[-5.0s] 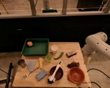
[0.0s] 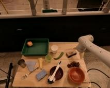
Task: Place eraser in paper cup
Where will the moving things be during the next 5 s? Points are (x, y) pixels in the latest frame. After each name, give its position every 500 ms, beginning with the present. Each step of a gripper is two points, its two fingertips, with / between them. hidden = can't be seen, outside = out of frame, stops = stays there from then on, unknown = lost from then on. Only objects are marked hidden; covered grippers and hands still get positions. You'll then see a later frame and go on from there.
robot's right gripper: (81, 58)/(74, 50) (80, 58)/(73, 50) (80, 58)/(72, 51) (80, 58)/(72, 51) (79, 59)/(72, 52) (79, 59)/(72, 52) (79, 59)/(71, 52) (78, 58)/(70, 52) (75, 57)/(70, 53) (73, 55)/(72, 55) (73, 54)/(73, 54)

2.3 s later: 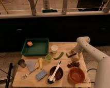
black and tan eraser: (71, 54) (71, 54) (71, 54) (71, 55) (71, 55) (72, 55) (71, 55) (70, 55) (69, 54) (68, 53) (67, 53)
robot's right gripper: (79, 59)/(72, 52) (79, 59)/(72, 52) (78, 59)/(71, 52) (76, 58)/(70, 52) (74, 56)/(72, 54) (73, 55)/(73, 55) (73, 54)/(73, 53) (73, 52)/(73, 52) (73, 51)/(73, 51) (73, 50)/(72, 50) (72, 49)/(71, 49)

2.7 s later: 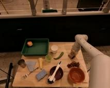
black and tan eraser: (72, 55) (71, 55) (70, 54) (69, 54) (68, 53) (67, 52) (66, 52) (65, 51) (64, 51) (63, 50) (62, 49)
robot's right gripper: (73, 54)/(73, 54) (73, 53)/(73, 52) (74, 52)/(73, 51) (73, 51)/(73, 50) (72, 50)/(71, 49) (71, 49)/(70, 49) (70, 49)/(69, 48) (68, 48)/(67, 48) (66, 48)/(66, 48) (64, 48)/(64, 48) (62, 48)/(62, 48)

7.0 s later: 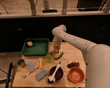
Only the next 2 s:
robot's right gripper: (56, 49)/(56, 48) (55, 48)/(55, 48) (55, 48)/(54, 47) (55, 47)/(54, 47) (55, 47)/(53, 47)

